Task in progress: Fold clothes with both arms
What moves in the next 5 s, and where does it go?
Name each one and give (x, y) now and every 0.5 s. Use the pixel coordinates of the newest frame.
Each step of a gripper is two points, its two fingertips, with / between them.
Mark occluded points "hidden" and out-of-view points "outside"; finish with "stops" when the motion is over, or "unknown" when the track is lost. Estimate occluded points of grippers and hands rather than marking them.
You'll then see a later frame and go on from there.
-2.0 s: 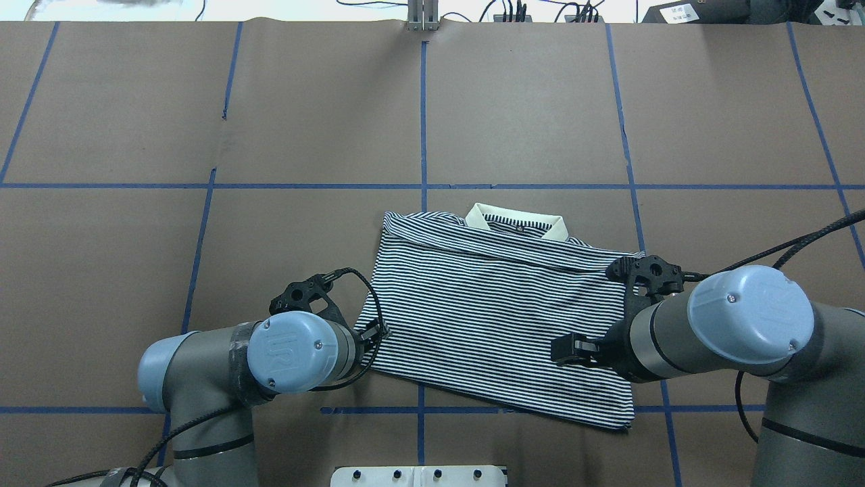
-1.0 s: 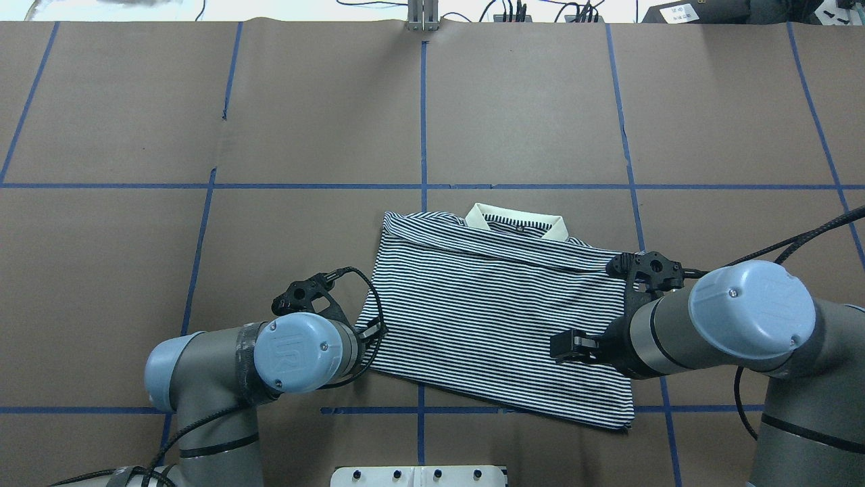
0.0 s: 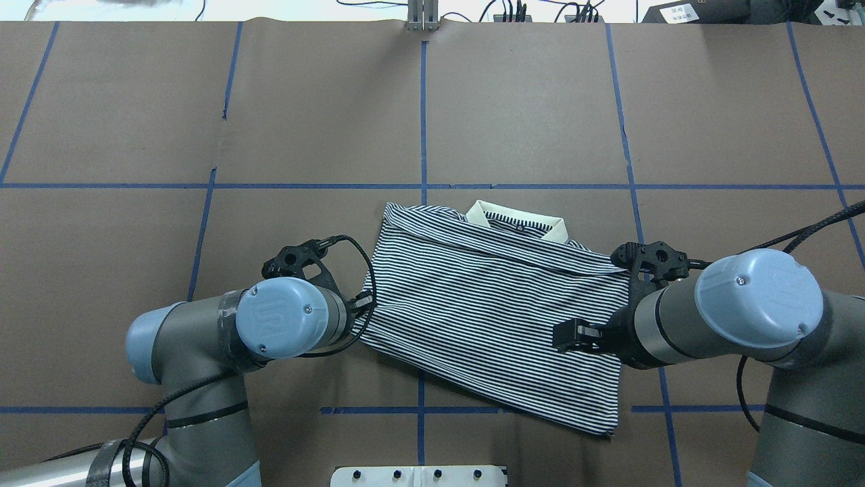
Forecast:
striped shirt with white collar: (496, 314) (463, 292) (430, 270) (408, 235) (403, 229) stops
robot's left gripper: (346, 316)/(348, 315) (313, 255)/(314, 254) (318, 170)/(319, 169) (337, 113)/(338, 113) (335, 101)/(345, 100) (305, 95)/(350, 89) (267, 140)/(318, 134) (251, 184)/(307, 179) (254, 193)/(309, 188) stops
robot's right gripper: (560, 346)/(618, 356) (551, 342)/(609, 352) (545, 338)/(602, 348) (536, 332)/(593, 342) (537, 320)/(594, 331) (516, 287)/(571, 298) (476, 271)/(530, 274) (444, 292)/(496, 284) (448, 299)/(497, 288) (457, 301)/(505, 289) (462, 300)/(511, 289)

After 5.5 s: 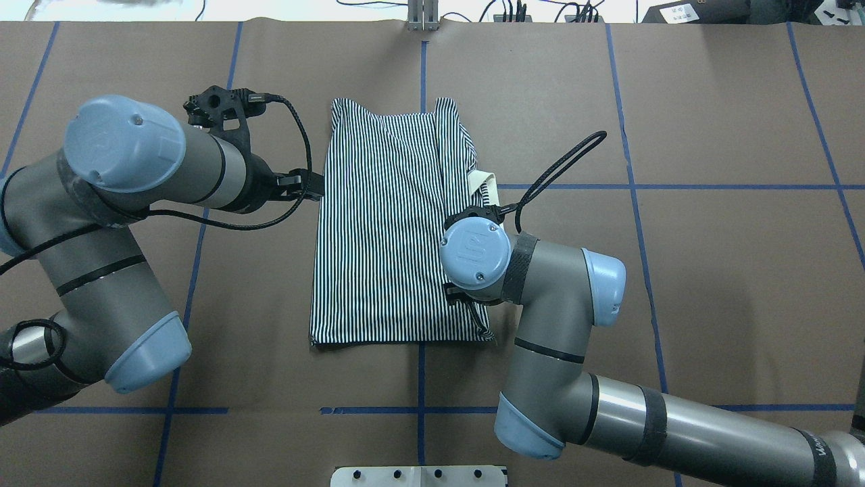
robot's right gripper: (470, 298)/(518, 286) (475, 294)/(524, 283) (466, 300)/(515, 288) (469, 310)/(517, 298) (485, 304)/(534, 291) (516, 299)/(566, 286) (463, 280)/(513, 265) (452, 275)/(498, 259) (461, 278)/(507, 261) (472, 276)/(518, 259) (495, 265)/(541, 248)

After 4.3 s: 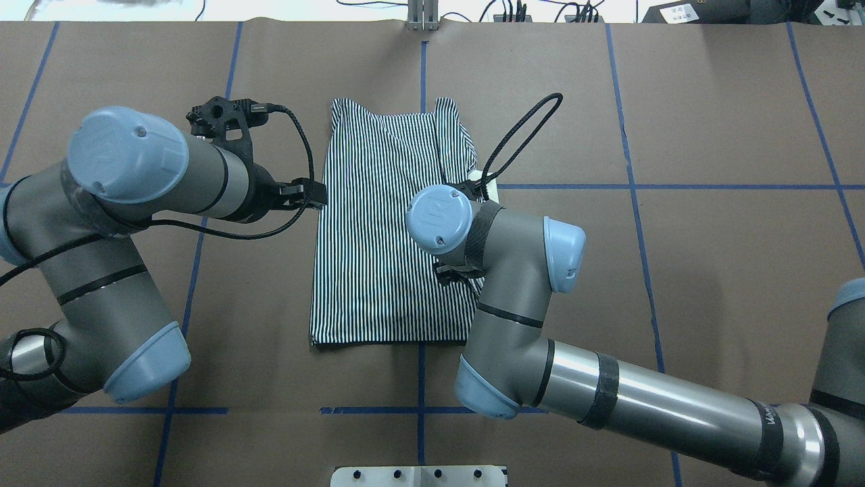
striped shirt with white collar: (401, 227) (404, 227) (416, 231) (426, 234) stops
robot's right gripper: (469, 277)/(514, 260) (482, 270)/(527, 253) (525, 258)/(572, 240) (506, 232)/(555, 215) (462, 184)/(508, 166) (455, 175)/(498, 157) (457, 180)/(500, 161) (453, 186)/(495, 167) (459, 188)/(500, 168) (507, 161)/(547, 139) (550, 122)/(591, 98)

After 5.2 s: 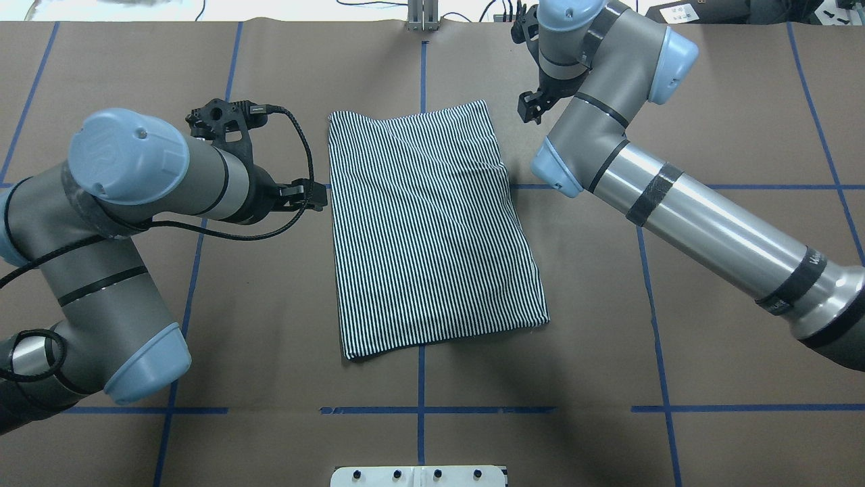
striped shirt with white collar: (430, 230) (430, 230) (430, 230) (430, 230) (430, 230) (430, 231) (428, 233) (426, 237) (425, 238) (423, 242) (421, 246)
robot's left gripper: (265, 214)/(320, 206) (299, 278)/(349, 257) (332, 322)/(378, 297) (333, 338)/(378, 314) (334, 350)/(380, 325) (337, 353)/(379, 329) (352, 350)/(372, 339) (362, 346)/(365, 344) (357, 347)/(360, 345) (356, 347)/(359, 346) (360, 356)/(364, 355)
robot's right gripper: (537, 121)/(579, 98) (523, 140)/(569, 123) (530, 161)/(576, 148) (530, 162)/(577, 150) (529, 161)/(576, 149) (530, 161)/(577, 149) (534, 164)/(581, 152) (541, 168)/(588, 156) (506, 212)/(556, 213) (454, 281)/(503, 301) (447, 312)/(489, 344)

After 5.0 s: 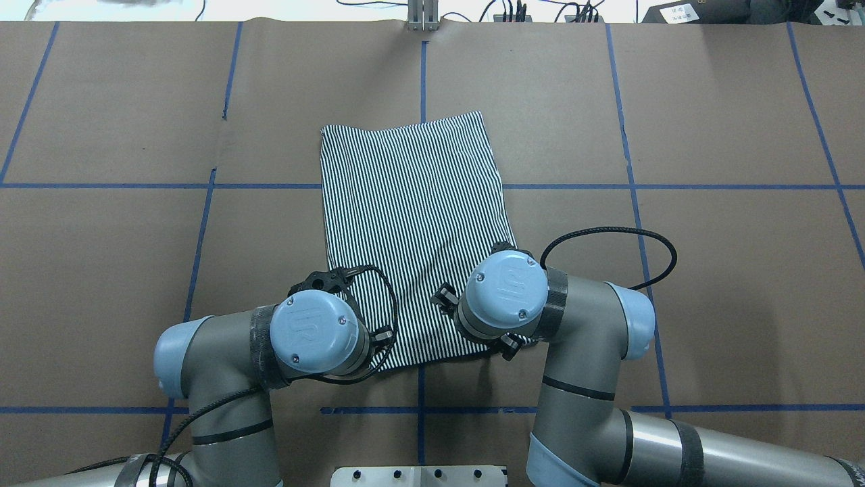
striped shirt with white collar: (420, 246) (419, 246) (419, 247) (418, 247) (416, 254) (411, 272) (406, 291) (404, 300) (404, 281) (403, 257) (399, 237)
robot's left gripper: (361, 356)/(364, 355) (362, 358)/(365, 356) (362, 358)/(365, 356) (363, 358)/(366, 356) (363, 359)/(366, 357) (364, 363)/(368, 362) (352, 400)/(355, 399) (348, 416)/(352, 415) (338, 333)/(342, 332) (338, 291)/(341, 289) (316, 200)/(327, 195)
robot's right gripper: (448, 313)/(490, 345) (460, 316)/(501, 349) (462, 313)/(502, 345) (467, 318)/(494, 340) (474, 327)/(477, 329) (468, 327)/(471, 329) (457, 360)/(460, 362) (453, 387)/(456, 389) (454, 315)/(457, 317) (433, 255)/(436, 257) (421, 172)/(425, 175)

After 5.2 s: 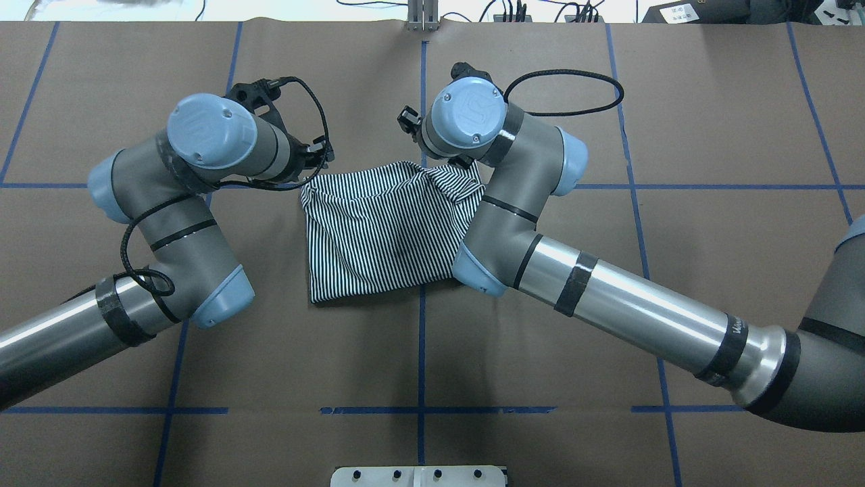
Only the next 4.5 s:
robot's left gripper: (299, 174)/(321, 165) (261, 150)/(308, 132) (225, 152)/(275, 135) (215, 152)/(268, 136) (217, 153)/(270, 138) (212, 147)/(265, 132) (126, 101)/(183, 96) outside outside outside
robot's right gripper: (417, 139)/(437, 153) (418, 109)/(460, 133) (405, 171)/(454, 171) (416, 193)/(461, 181) (451, 170)/(494, 152) (503, 123)/(547, 102) (616, 94)/(663, 79) (815, 116)/(861, 100) outside outside

